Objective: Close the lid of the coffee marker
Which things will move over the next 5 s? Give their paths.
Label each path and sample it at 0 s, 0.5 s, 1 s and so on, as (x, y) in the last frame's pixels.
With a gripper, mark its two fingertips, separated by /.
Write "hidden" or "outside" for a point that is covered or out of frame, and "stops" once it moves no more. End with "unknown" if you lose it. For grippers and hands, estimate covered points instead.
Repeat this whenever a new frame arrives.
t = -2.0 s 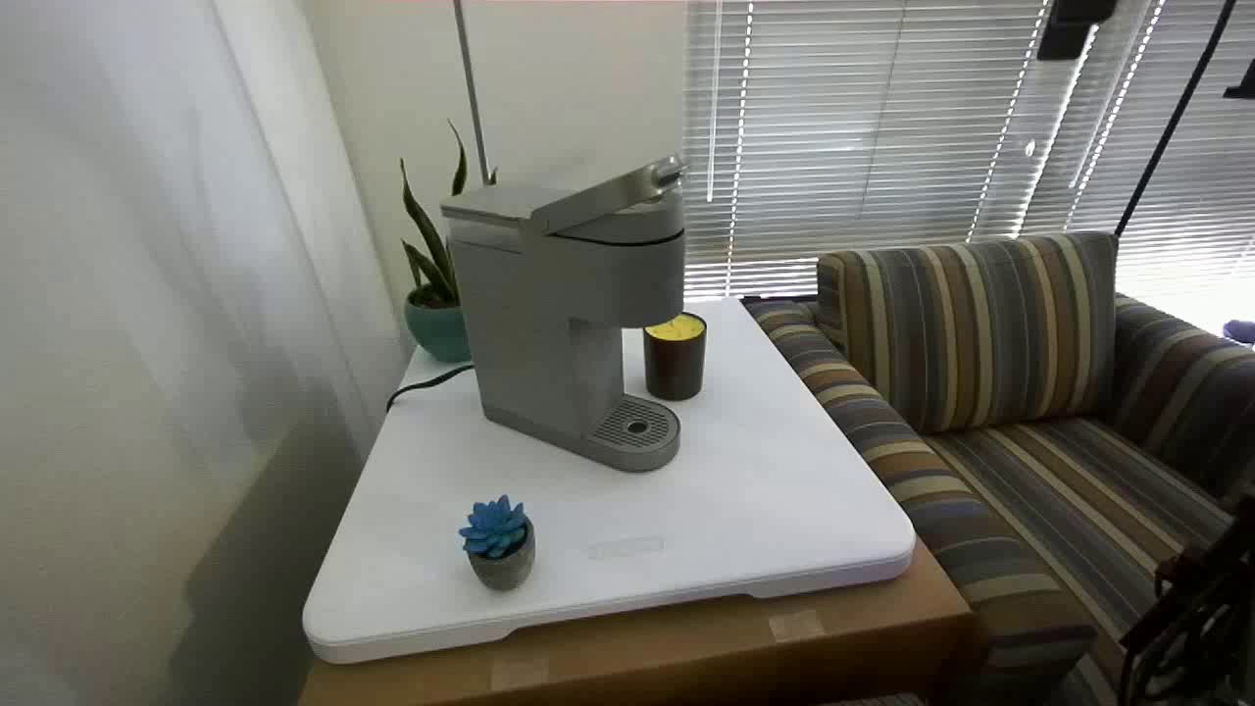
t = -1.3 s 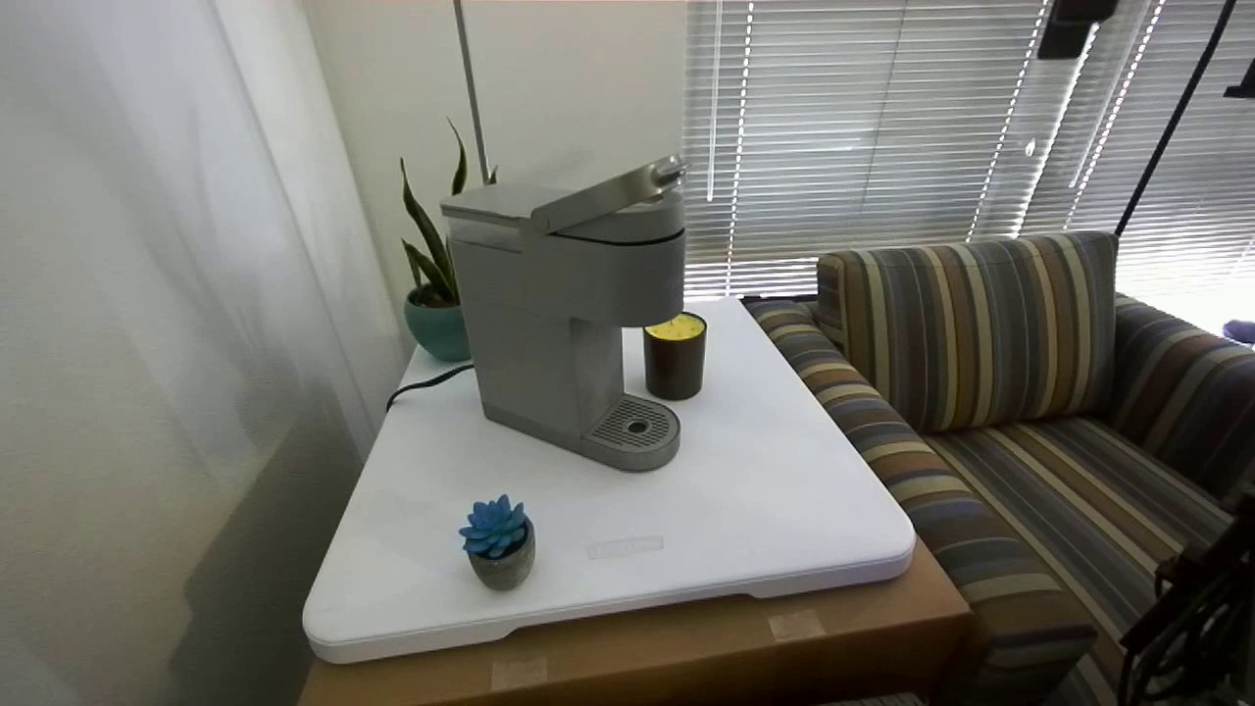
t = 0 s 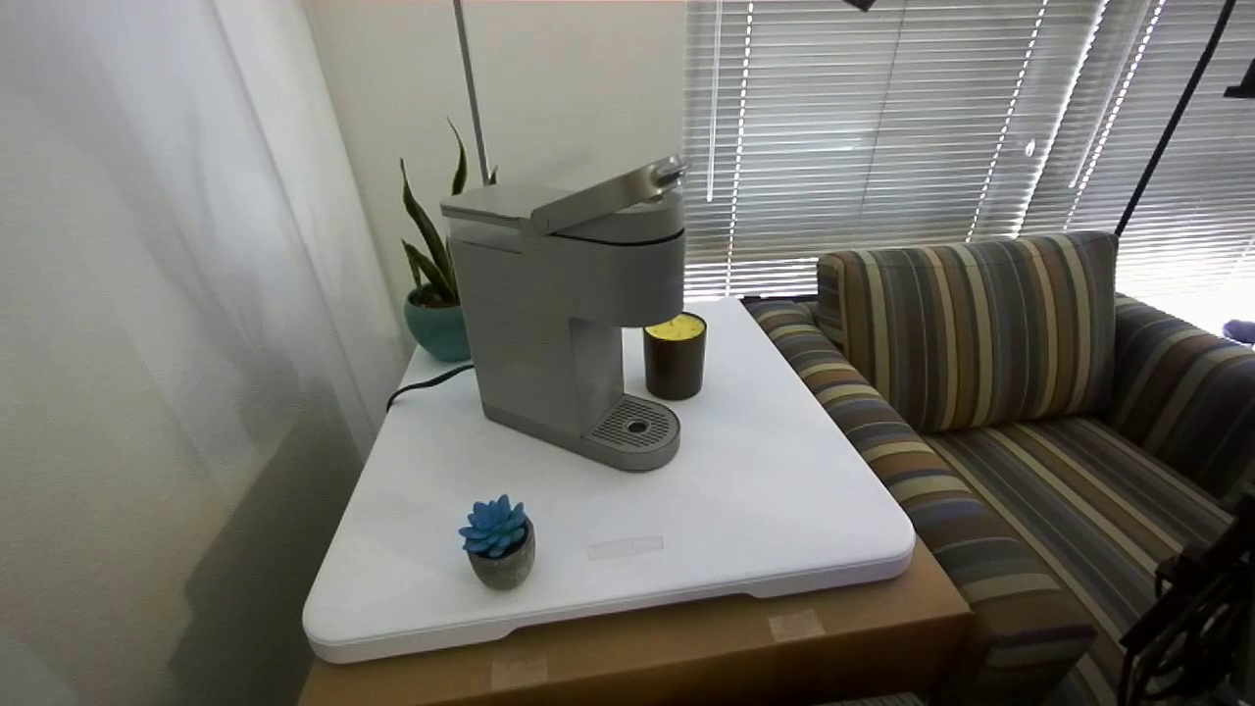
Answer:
gripper: outside (840, 24)/outside (817, 11)/outside (733, 53)/outside (709, 102)/(662, 59) (690, 85)/(683, 78) (611, 46)/(610, 45) (610, 70)/(610, 69) (643, 98)/(642, 98) (658, 129)/(657, 128) (661, 144)/(661, 143)

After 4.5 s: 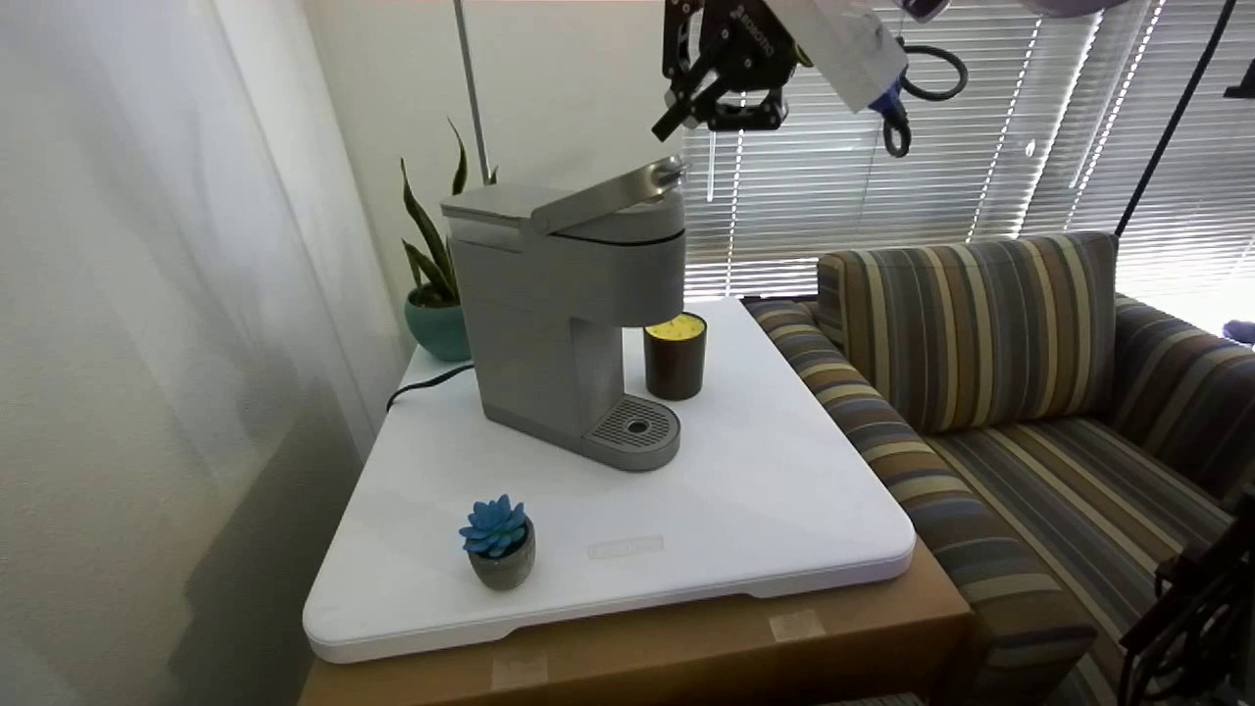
gripper: (658, 130)/(658, 130) (661, 144)/(660, 143) (659, 145)/(658, 144) (659, 141)/(658, 140) (650, 139)/(649, 138) (649, 96)/(648, 95) (662, 143)/(661, 142) (665, 159)/(665, 159) (655, 173)/(654, 172) (648, 177)/(648, 176) (637, 139)/(637, 139)

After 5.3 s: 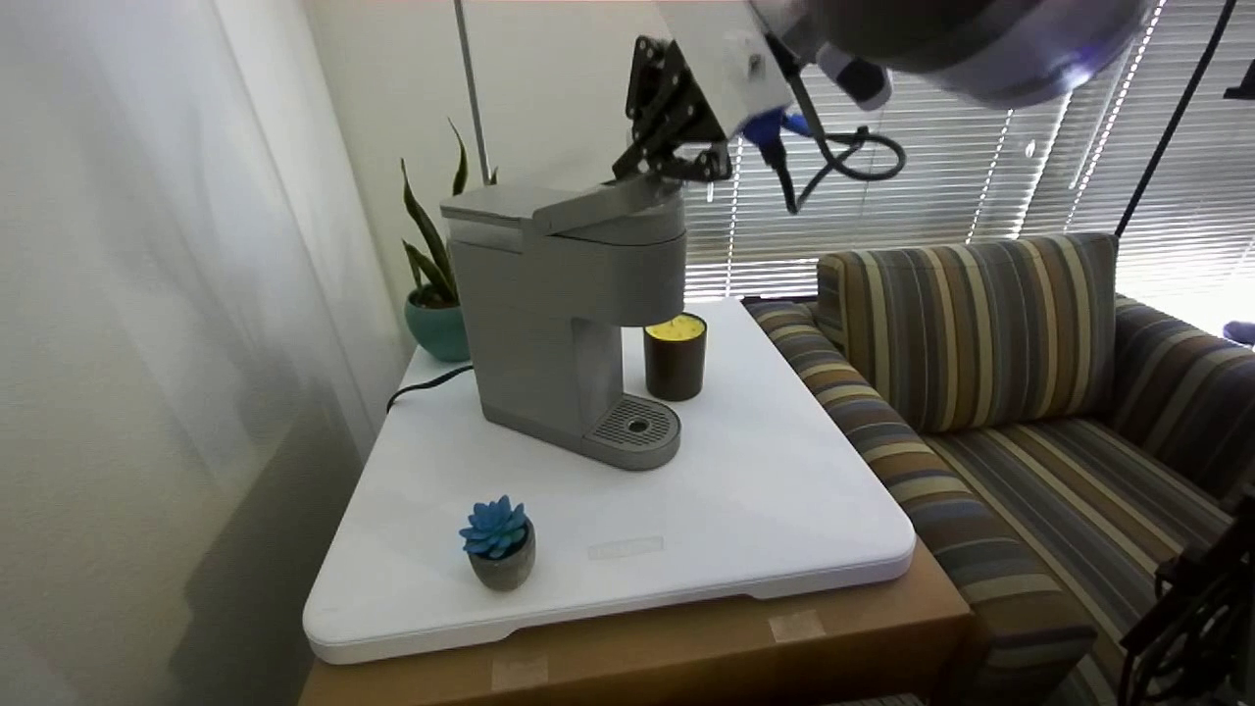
gripper: (619, 175)/(619, 174) (643, 194)/(643, 193) (647, 141)/(646, 140) (666, 135)/(666, 134) (673, 125)/(672, 124) (680, 118)/(679, 117) (673, 117)/(672, 117) (675, 160)/(674, 160) (674, 192)/(673, 192) stops

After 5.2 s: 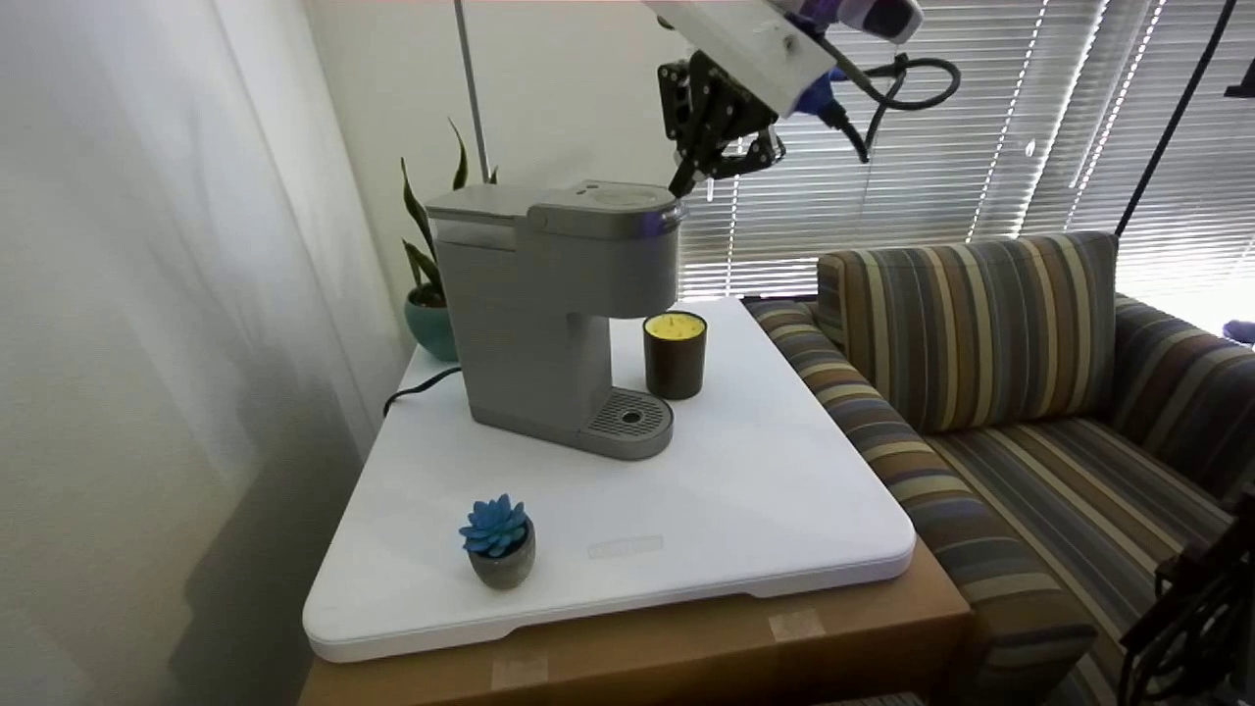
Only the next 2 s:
gripper: (677, 188)/(676, 187) (670, 137)/(669, 137) (664, 98)/(664, 98) (678, 97)/(652, 72) (695, 109)/(629, 46)

